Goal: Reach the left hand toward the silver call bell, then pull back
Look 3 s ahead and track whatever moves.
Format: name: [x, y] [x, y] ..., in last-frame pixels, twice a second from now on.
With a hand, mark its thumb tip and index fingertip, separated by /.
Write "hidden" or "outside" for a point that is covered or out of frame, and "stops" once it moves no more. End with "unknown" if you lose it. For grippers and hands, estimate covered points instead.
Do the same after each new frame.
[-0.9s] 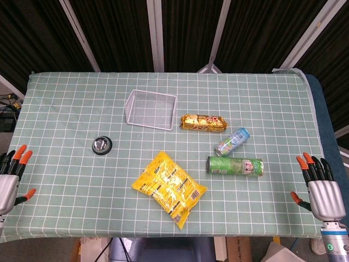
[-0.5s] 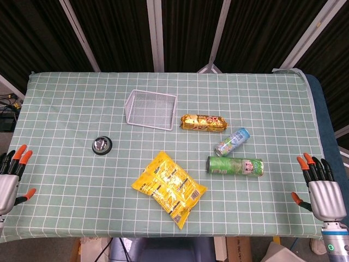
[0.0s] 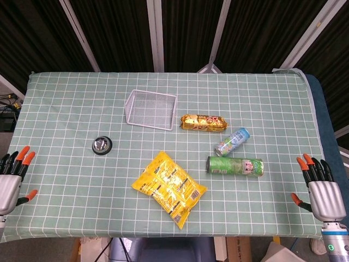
left robot hand: [36, 191]/[34, 153] [58, 171]/[65, 143] [83, 159]/[92, 136] [91, 161]/[101, 137] [93, 157]/[102, 131] [81, 166]/[86, 134] [61, 183]/[62, 147]

